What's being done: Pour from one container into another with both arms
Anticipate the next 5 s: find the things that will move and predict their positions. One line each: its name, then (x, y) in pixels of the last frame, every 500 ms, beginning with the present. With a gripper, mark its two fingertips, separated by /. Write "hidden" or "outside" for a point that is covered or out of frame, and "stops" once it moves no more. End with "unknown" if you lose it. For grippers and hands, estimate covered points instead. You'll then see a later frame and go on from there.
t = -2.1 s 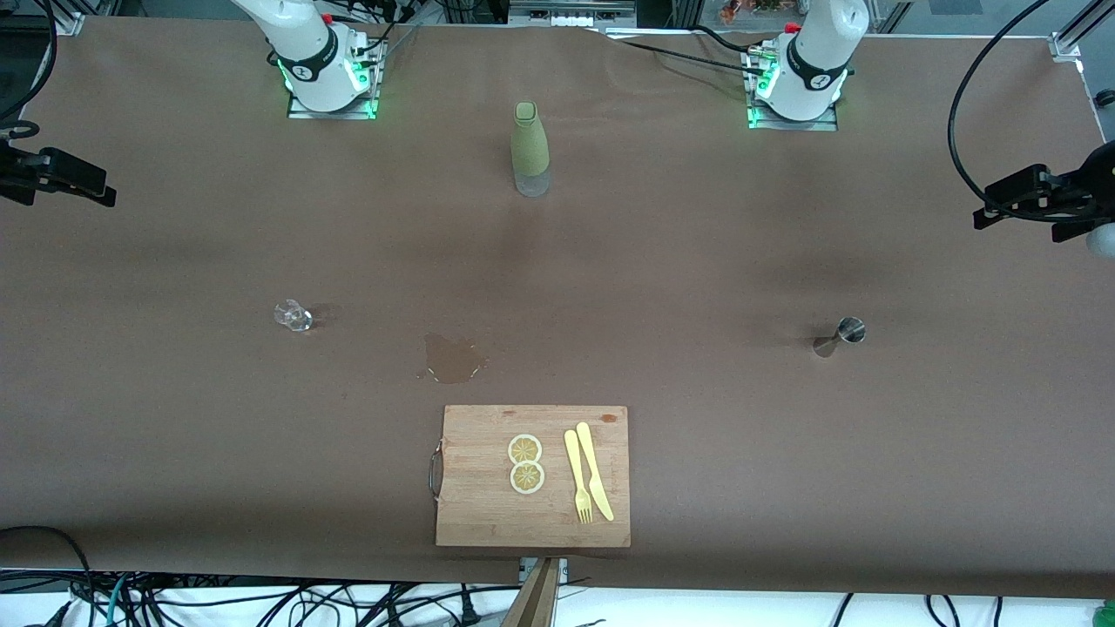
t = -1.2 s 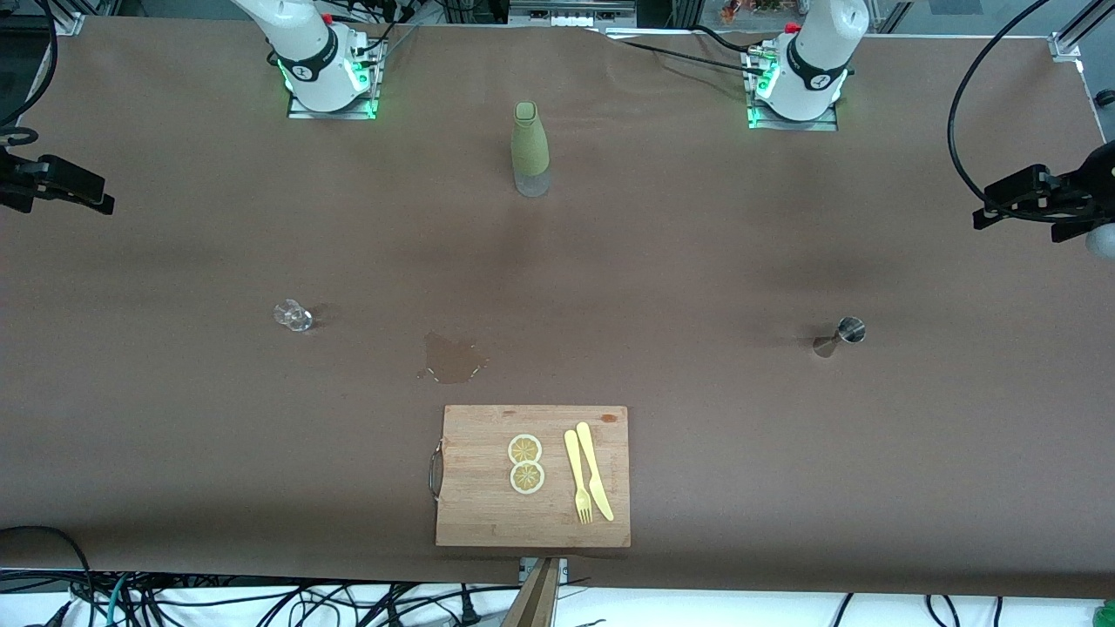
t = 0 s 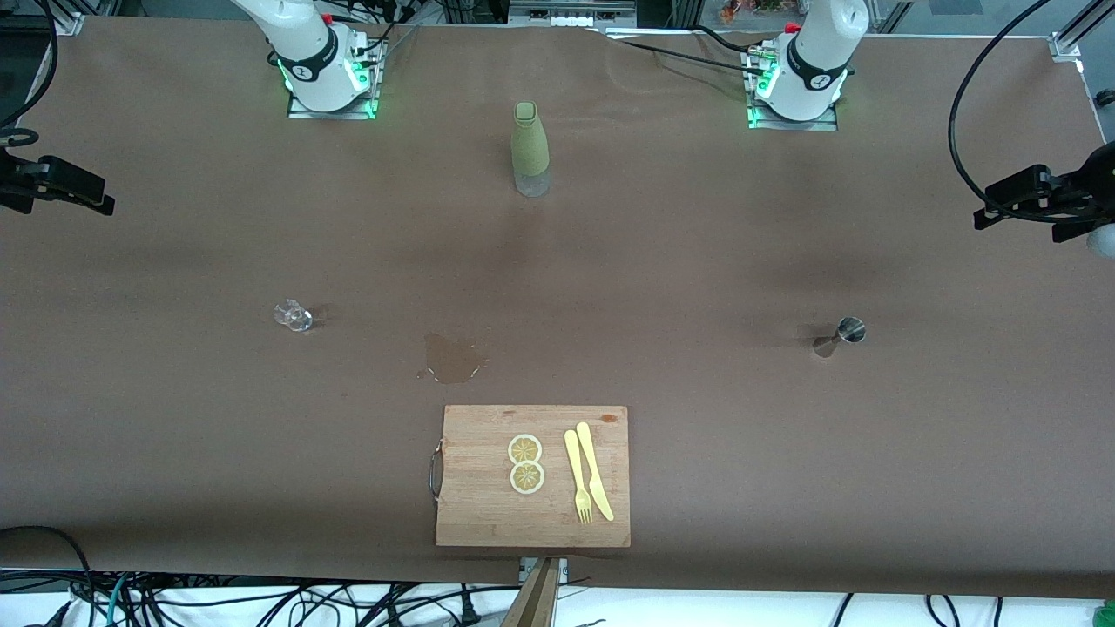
robot's left gripper: (977, 222)/(1049, 233) (979, 222)/(1051, 233) (979, 222)/(1051, 233) (980, 223)/(1052, 234) (1006, 261)/(1077, 271) (1008, 282)/(1063, 314) (980, 304)/(1006, 350) (920, 320)/(929, 367) (872, 307)/(868, 354) (852, 319)/(852, 362) (846, 323)/(848, 365)

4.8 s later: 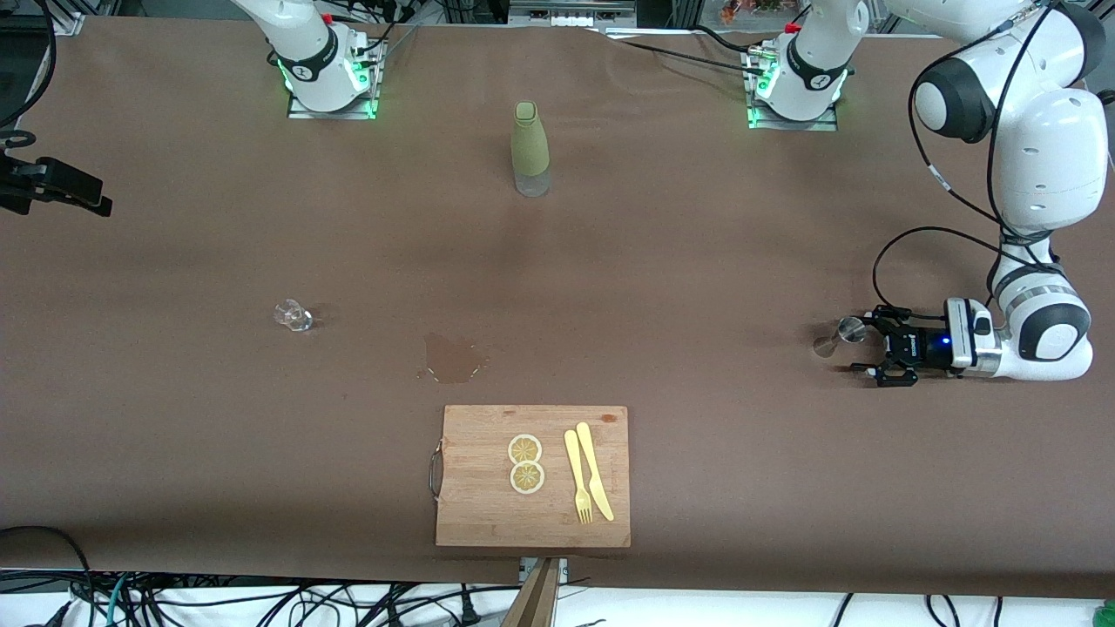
metal jigger: (840, 336) (840, 336) (840, 336) (841, 339) (850, 344) (859, 350) (831, 356) (751, 358) (663, 356) (559, 340) (489, 331)
robot's left gripper: (849, 323)/(850, 366) (838, 322)/(840, 364) (830, 326)/(830, 359) (827, 336)/(827, 347) (827, 336)/(827, 345) (843, 341)/(842, 351) (822, 351)/(821, 362) (743, 355)/(741, 367) (664, 350)/(662, 361) (565, 337)/(563, 349) (479, 318)/(479, 329)
robot's right gripper: (30, 207)/(105, 209) (45, 234)/(118, 236) (115, 281)/(177, 283) (122, 322)/(176, 305) (161, 347)/(196, 310) (213, 343)/(232, 300) (250, 344)/(265, 300) (271, 344)/(284, 300) (285, 341)/(296, 298) (297, 347)/(309, 304) (311, 348)/(322, 311)

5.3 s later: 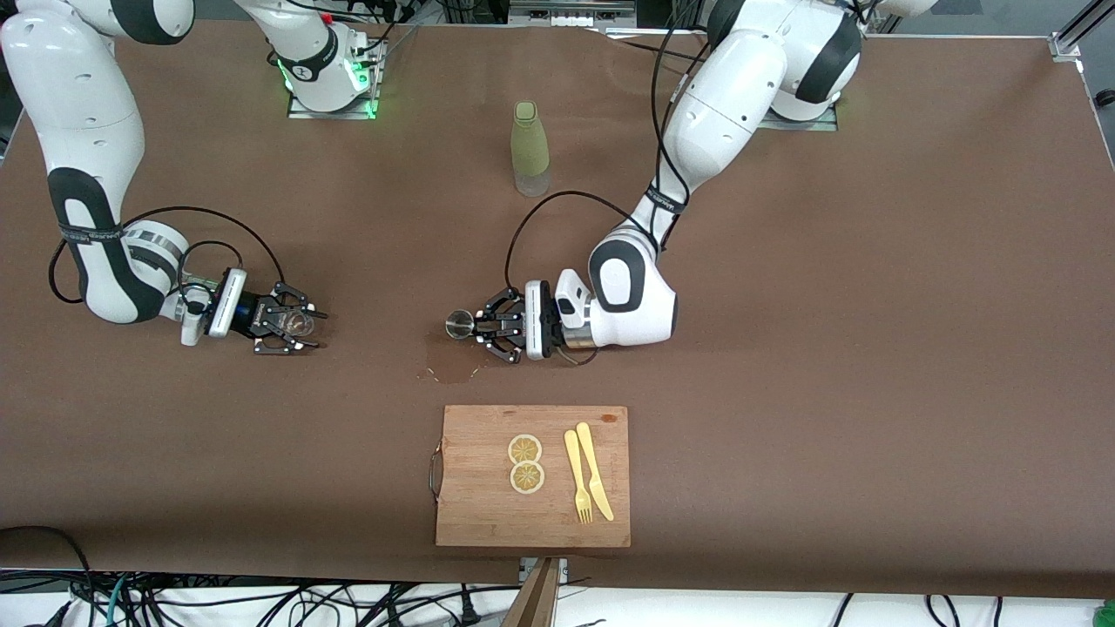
small clear glass cup: (298, 322) (303, 324) (314, 338) (333, 351) (367, 356) (399, 352) (413, 347) (417, 342) (419, 340) (423, 337) (426, 333)
robot's right gripper: (319, 344)/(327, 317) (328, 337)/(332, 323) (336, 350)/(339, 338) (362, 366)/(365, 352) (398, 364)/(399, 350) (426, 358)/(427, 345) (436, 352)/(436, 338) (440, 347)/(440, 333) (441, 343)/(441, 330) (440, 336)/(440, 322) (444, 331)/(443, 317)

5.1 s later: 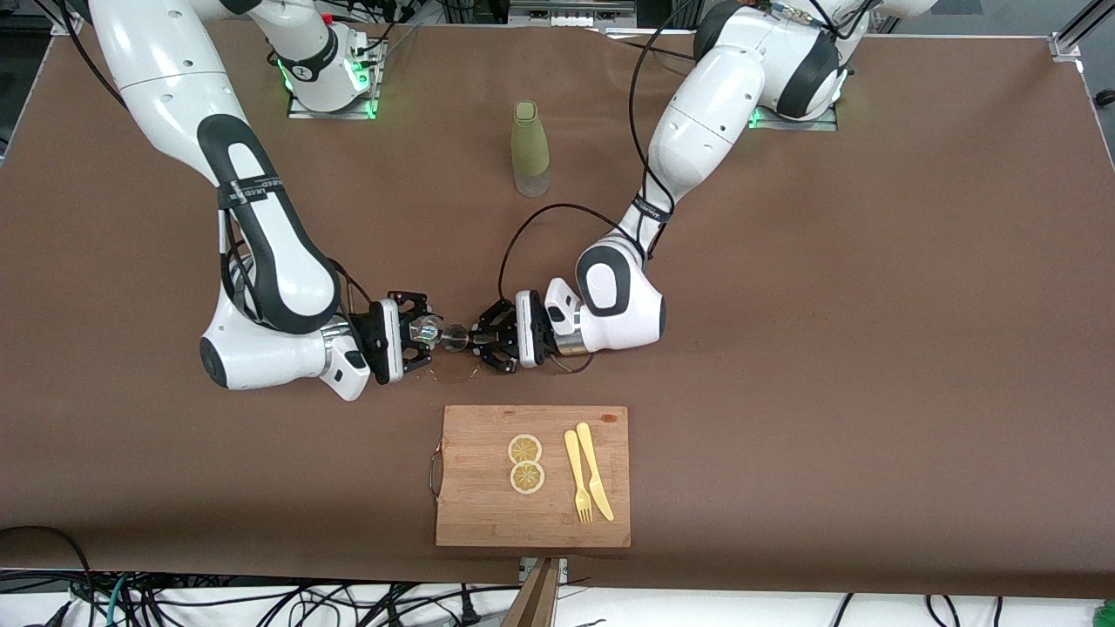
small clear glass cup: (427, 333) (430, 333) (434, 333) (438, 334) (444, 334) (439, 331) (408, 337) (376, 342) (346, 334) (316, 327) (290, 320)
metal jigger: (456, 341) (456, 341) (456, 341) (456, 341) (456, 341) (456, 341) (465, 341) (489, 341) (606, 337) (722, 334) (822, 333)
robot's left gripper: (461, 336)/(462, 347) (462, 337)/(463, 347) (461, 337)/(462, 348) (461, 337)/(462, 348) (461, 337)/(462, 348) (461, 337)/(462, 348) (461, 336)/(461, 347) (484, 336)/(483, 347) (608, 321)/(603, 332) (738, 315)/(733, 324) (820, 327)/(817, 337)
robot's right gripper: (444, 330)/(443, 317) (444, 331)/(443, 318) (445, 334)/(445, 320) (445, 335)/(445, 322) (448, 334)/(448, 321) (445, 331)/(444, 317) (430, 336)/(428, 322) (400, 348)/(398, 334) (359, 349)/(358, 336) (330, 334)/(329, 321) (320, 329)/(319, 317)

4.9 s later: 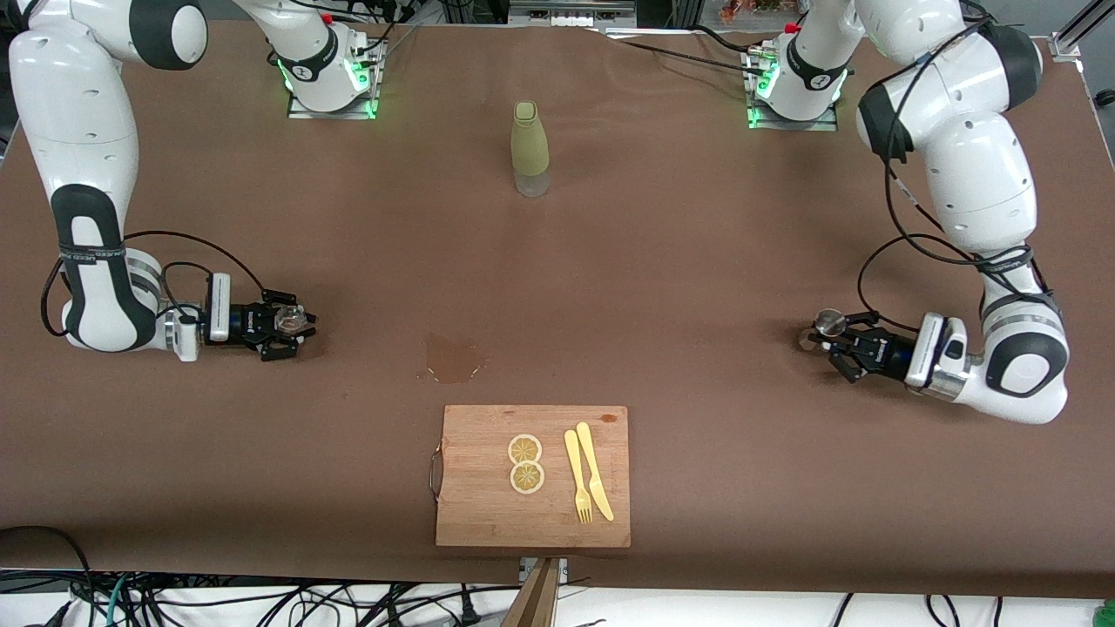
metal jigger: (821, 331) (831, 342) (841, 353) (851, 363) stops
robot's left gripper: (812, 326)/(809, 335) (834, 345)/(833, 355) (839, 362)/(839, 372) (840, 363)/(840, 374) (853, 353)/(855, 389) (901, 348)/(905, 396) (933, 331)/(935, 385) (951, 306)/(952, 366) (975, 266)/(988, 334) (1000, 262)/(1016, 329) (998, 216)/(1032, 284)
robot's right gripper: (320, 330)/(319, 318) (318, 324)/(318, 310) (312, 329)/(312, 306) (282, 339)/(285, 298) (215, 354)/(223, 308) (146, 365)/(162, 316) (119, 341)/(155, 304) (108, 268)/(163, 260) (86, 225)/(150, 222) (42, 198)/(118, 197) (67, 198)/(144, 196)

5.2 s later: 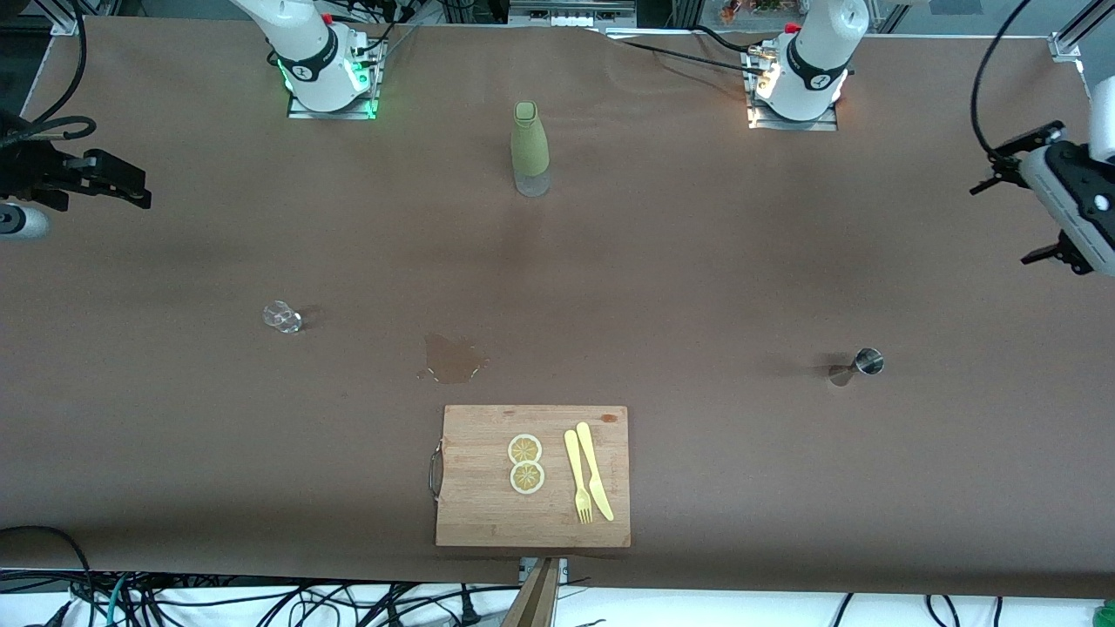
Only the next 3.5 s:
robot's left gripper: (978, 194)/(1025, 256) (891, 186)/(958, 223) (920, 226)/(993, 241) (946, 232)/(1019, 239) (959, 227)/(1034, 230) stops

